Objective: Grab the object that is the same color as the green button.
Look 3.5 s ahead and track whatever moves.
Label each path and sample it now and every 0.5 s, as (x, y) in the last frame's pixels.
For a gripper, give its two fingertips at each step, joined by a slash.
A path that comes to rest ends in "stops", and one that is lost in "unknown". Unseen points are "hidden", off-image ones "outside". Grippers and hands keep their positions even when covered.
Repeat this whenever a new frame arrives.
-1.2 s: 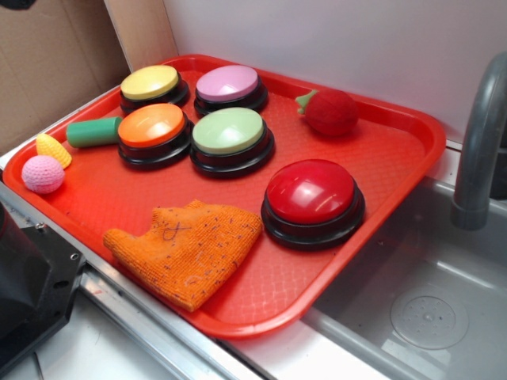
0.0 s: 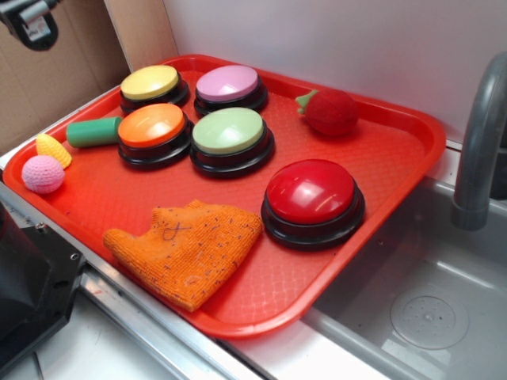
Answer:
green cylinder: (95, 132) (95, 132) (95, 132) (95, 132) (95, 132) (95, 133) (90, 116) (84, 77)
robot's right gripper: (28, 24)/(52, 42) (42, 42)/(58, 63) (77, 81)/(76, 104) (103, 103)/(95, 130) (110, 124)/(100, 151) (106, 132)/(100, 154) (93, 118)/(98, 134) (82, 83)/(102, 89)

